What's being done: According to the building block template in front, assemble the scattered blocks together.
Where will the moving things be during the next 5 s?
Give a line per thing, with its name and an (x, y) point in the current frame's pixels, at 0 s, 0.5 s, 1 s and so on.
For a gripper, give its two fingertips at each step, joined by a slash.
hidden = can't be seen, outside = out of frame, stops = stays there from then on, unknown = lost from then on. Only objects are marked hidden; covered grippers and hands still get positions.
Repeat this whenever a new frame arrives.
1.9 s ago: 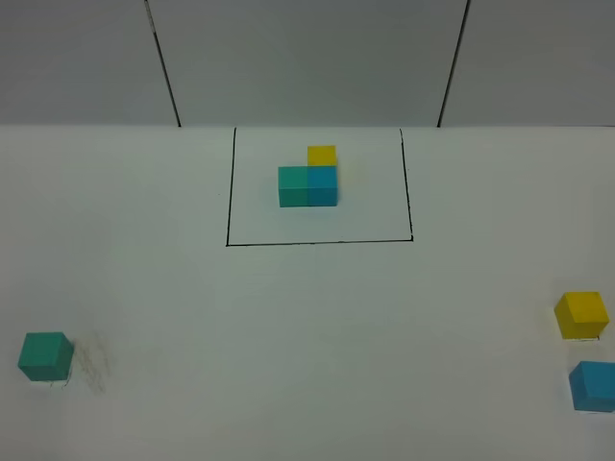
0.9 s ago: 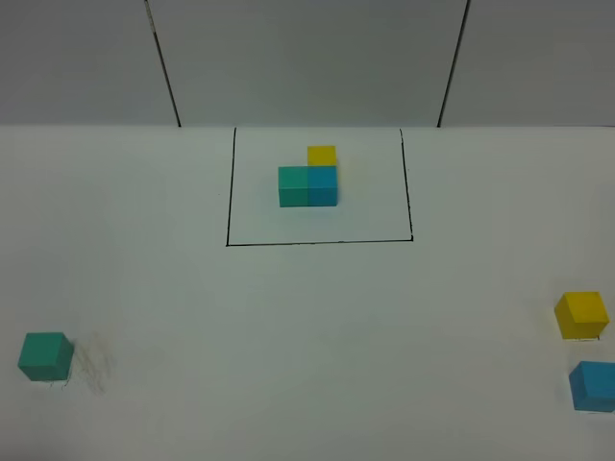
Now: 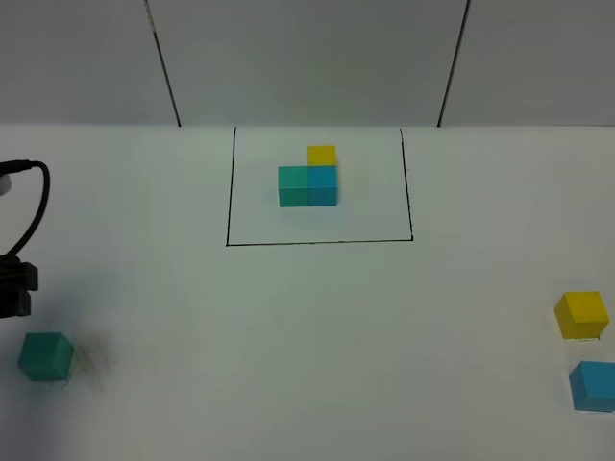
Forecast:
green cube: (46, 356) (46, 356) (41, 357) hidden hidden hidden hidden hidden (284, 342) stops
left gripper: (21, 313)/(0, 315) (55, 335)/(2, 336) (61, 350)/(7, 351) (103, 349)/(63, 358) (180, 338)/(153, 360) (256, 327)/(243, 362) (291, 309)/(281, 347) (295, 285)/(279, 319) (230, 235)/(208, 272) outside outside

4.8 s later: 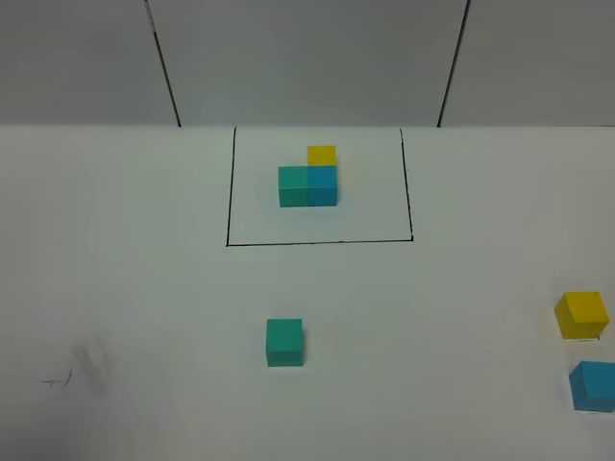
right gripper: outside outside outside outside outside outside outside outside outside (576, 372)/(613, 365) (563, 378)/(613, 371)

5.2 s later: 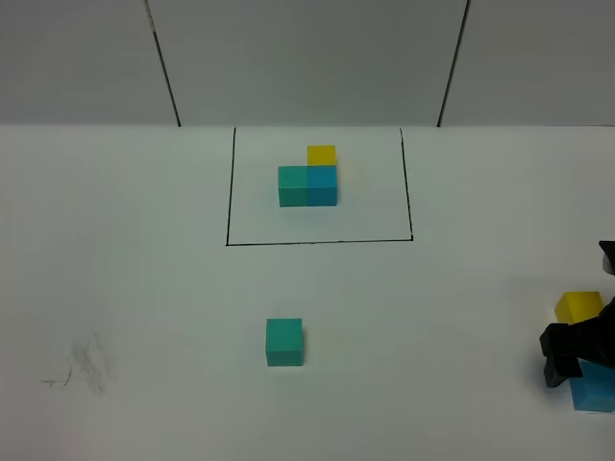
blue cube: (596, 386) (598, 392) (587, 390) (523, 374) (398, 342) (343, 337) (334, 334) (322, 336) (320, 339) (318, 342) (322, 346)
right gripper: (554, 382)/(613, 375) (576, 394)/(613, 386) (569, 397)/(604, 383) (511, 386)/(537, 363) (398, 361)/(402, 327) (346, 358)/(343, 320) (336, 353)/(335, 317) (325, 354)/(323, 317) (323, 358)/(321, 320) (320, 362)/(318, 323) (351, 338)/(373, 294)

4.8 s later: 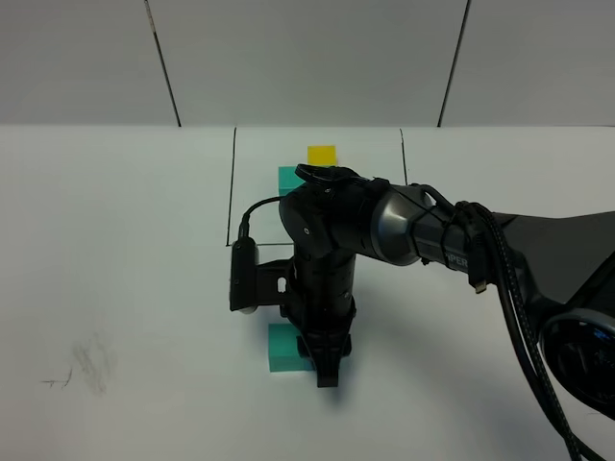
yellow cube: hidden (581, 315) (581, 315) (581, 315) (581, 315) (581, 315) (570, 292) (559, 268) (437, 237) (361, 240) (336, 270)
right gripper: (323, 366)/(322, 327) (394, 296)/(451, 245) (500, 269)/(565, 238) (561, 290)/(613, 281) (558, 310)/(613, 303) (565, 316)/(603, 311) (556, 298)/(595, 293) (547, 279)/(586, 274) (419, 245)/(459, 238) (341, 245)/(382, 240) (315, 276)/(358, 275)

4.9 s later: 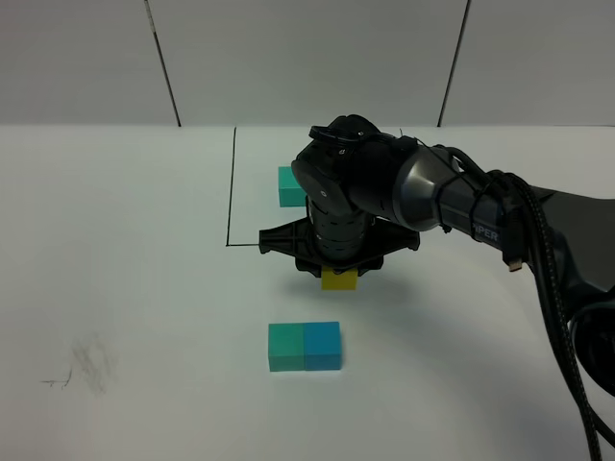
yellow cube: (338, 268) (322, 283) (327, 295) (325, 302) (323, 310) (320, 314) stops
right gripper: (318, 274)/(360, 273) (301, 290)/(343, 286) (306, 302)/(348, 297) (304, 308)/(346, 304) (302, 315)/(344, 312) (299, 321)/(341, 317) (296, 322)/(339, 317) (295, 323)/(338, 316) (280, 326)/(346, 314) (263, 313)/(353, 295) (324, 215)/(406, 187)

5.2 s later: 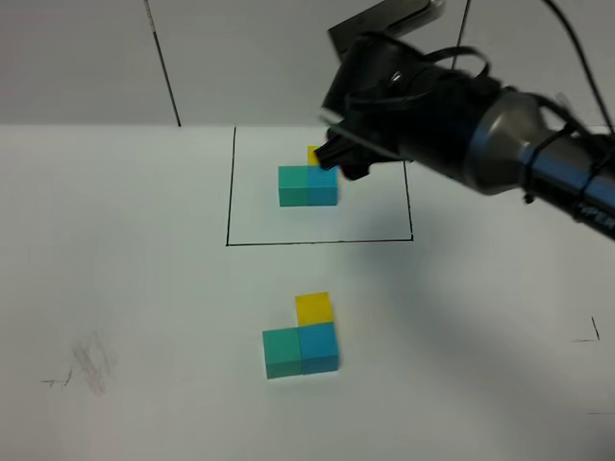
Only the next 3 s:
right gripper: (354, 176)/(430, 144) (598, 63)/(613, 29) outside outside outside outside outside

